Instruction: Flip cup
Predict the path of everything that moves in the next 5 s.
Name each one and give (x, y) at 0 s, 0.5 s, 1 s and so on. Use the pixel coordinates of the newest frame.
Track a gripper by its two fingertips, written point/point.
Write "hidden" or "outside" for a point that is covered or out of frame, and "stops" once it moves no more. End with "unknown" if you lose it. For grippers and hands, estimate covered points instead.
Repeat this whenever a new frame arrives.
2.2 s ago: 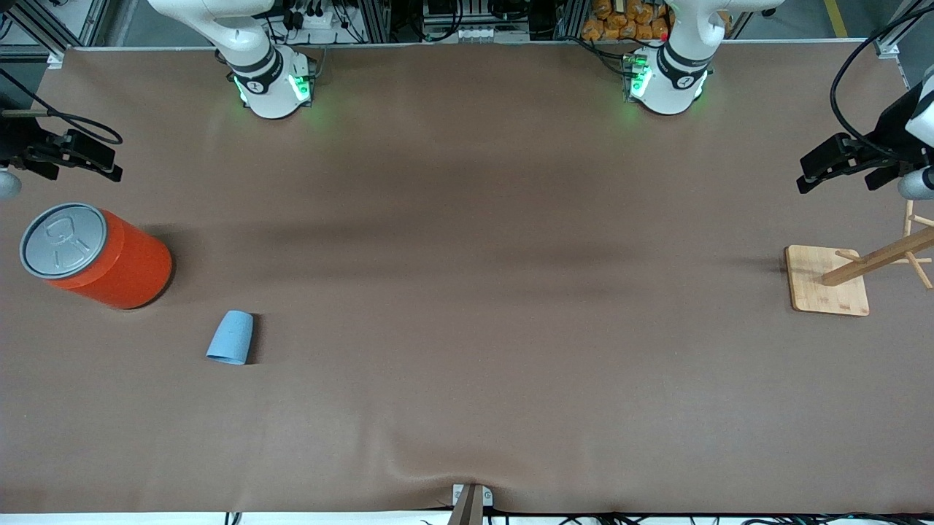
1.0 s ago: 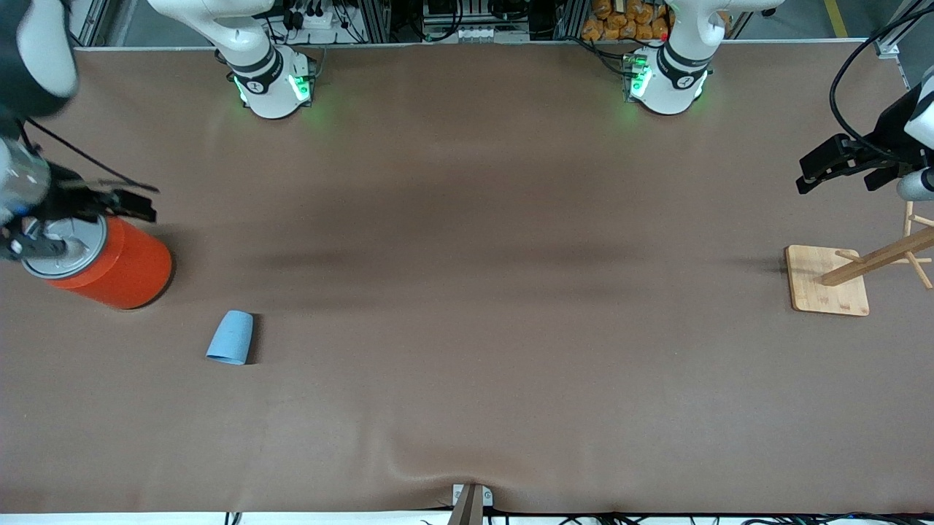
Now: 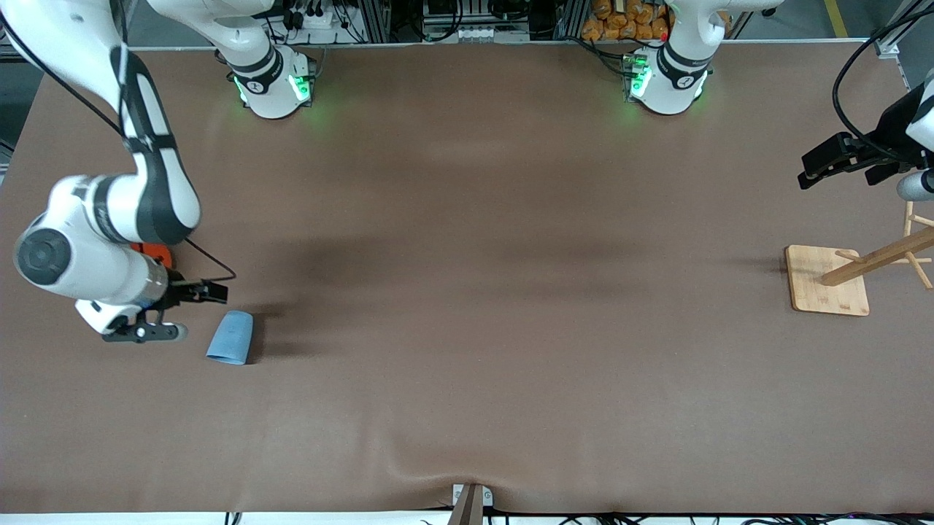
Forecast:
light blue cup: (231, 337) (231, 337) (235, 341) (285, 338) (380, 308) (425, 292) (438, 293) stops
robot's left gripper: (803, 184)/(864, 179) (802, 182)/(863, 177) (800, 182)/(861, 177) (798, 181)/(859, 177) (792, 182)/(850, 178) (782, 188)/(838, 185) (768, 196)/(821, 193) (745, 207)/(792, 205) (672, 236)/(711, 237) (605, 268)/(632, 272) (542, 280)/(561, 285)
robot's right gripper: (180, 300)/(223, 299) (205, 334)/(245, 331) (217, 342)/(249, 338) (258, 351)/(285, 330) (374, 318)/(388, 288) (419, 300)/(426, 269) (428, 310)/(434, 273) (413, 319)/(424, 281) (338, 321)/(366, 281) (177, 312)/(226, 277) (51, 212)/(111, 193)

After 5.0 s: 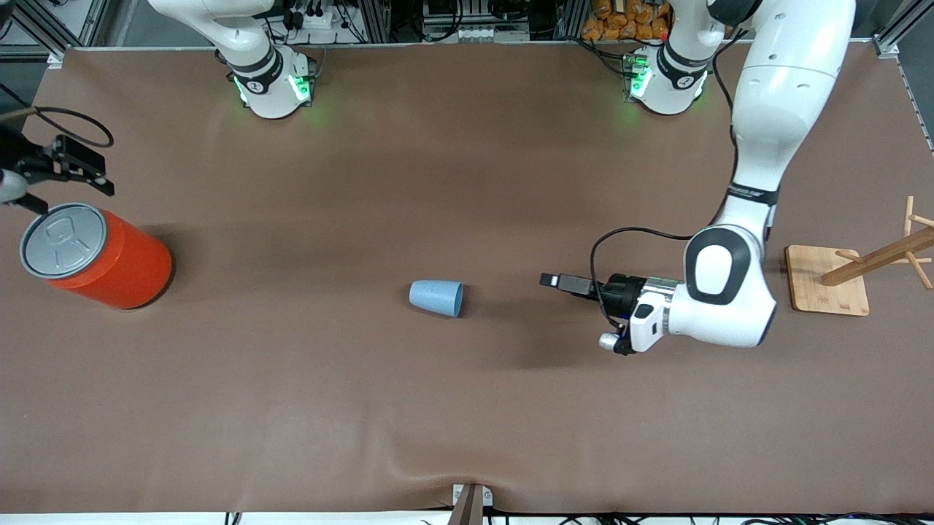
light blue cup: (436, 298) (436, 296) (436, 296) (436, 296) (436, 296) (436, 296) (436, 296) (437, 297) (447, 302) (488, 306) (564, 305)
robot's left gripper: (541, 280)/(560, 285) (497, 290)/(513, 295) (475, 301)/(489, 305) (458, 299)/(474, 303) (446, 300)/(463, 305) (436, 296)/(452, 301) (440, 301)/(444, 303) (441, 302)/(442, 303) (448, 305)/(449, 305) (475, 305)/(476, 306) (570, 303)/(573, 304)
robot's right gripper: (50, 210)/(111, 192) (35, 167)/(92, 166) (25, 158)/(82, 163) (19, 163)/(78, 167) (13, 170)/(74, 171) (2, 176)/(64, 176) outside/(42, 178) outside/(27, 178) outside/(18, 182) outside/(28, 190) (9, 198)/(73, 196)

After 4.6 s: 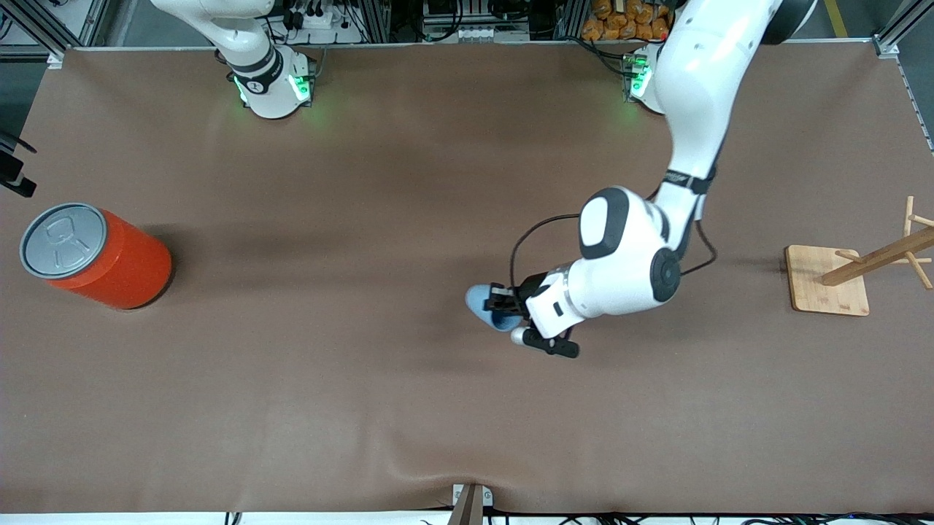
light blue cup: (493, 306) (575, 305) (656, 304) (677, 299) (680, 292) (682, 286) stops
robot's left gripper: (483, 307)/(485, 307) (580, 300)/(583, 301) (650, 307)/(653, 307) (662, 281)/(665, 282) (676, 287)/(679, 287) (672, 287)/(679, 288) (665, 289)/(687, 291) (667, 289)/(713, 293) (700, 294)/(753, 295) (727, 281)/(785, 278) (752, 266)/(811, 261)
robot's right gripper: outside/(30, 191) (11, 199)/(75, 196) (11, 193)/(73, 191) (38, 200)/(99, 194) (34, 199)/(96, 194) (35, 199)/(96, 193) (34, 199)/(95, 193) (34, 199)/(95, 193) (36, 193)/(96, 194) (34, 187)/(94, 190) (30, 193)/(90, 196)

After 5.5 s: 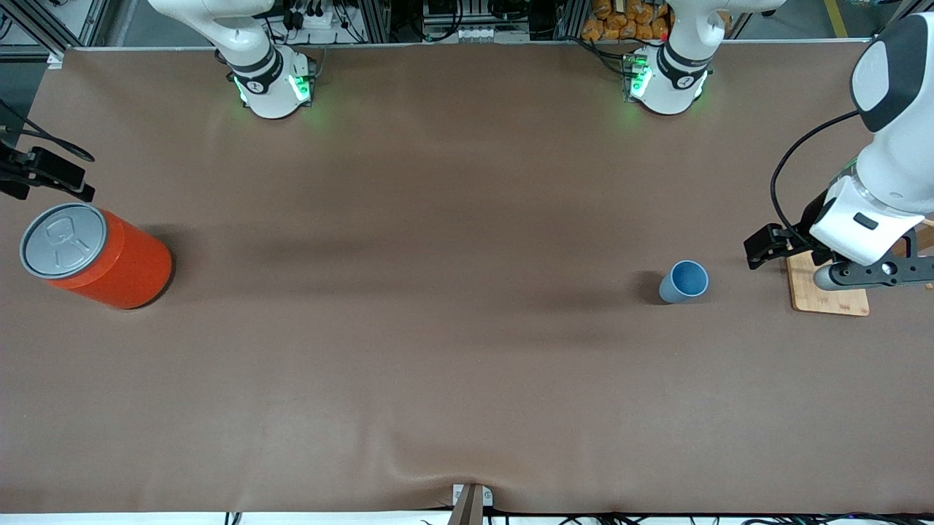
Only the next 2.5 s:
robot's left gripper: (753, 265)/(812, 260) (779, 253)/(839, 249) (793, 199)/(856, 196) (809, 164)/(873, 159) (821, 170)/(884, 166) (821, 168)/(884, 162)
robot's right gripper: (29, 193)/(89, 195) (29, 172)/(89, 173) (35, 172)/(93, 173) (38, 188)/(96, 189) stops

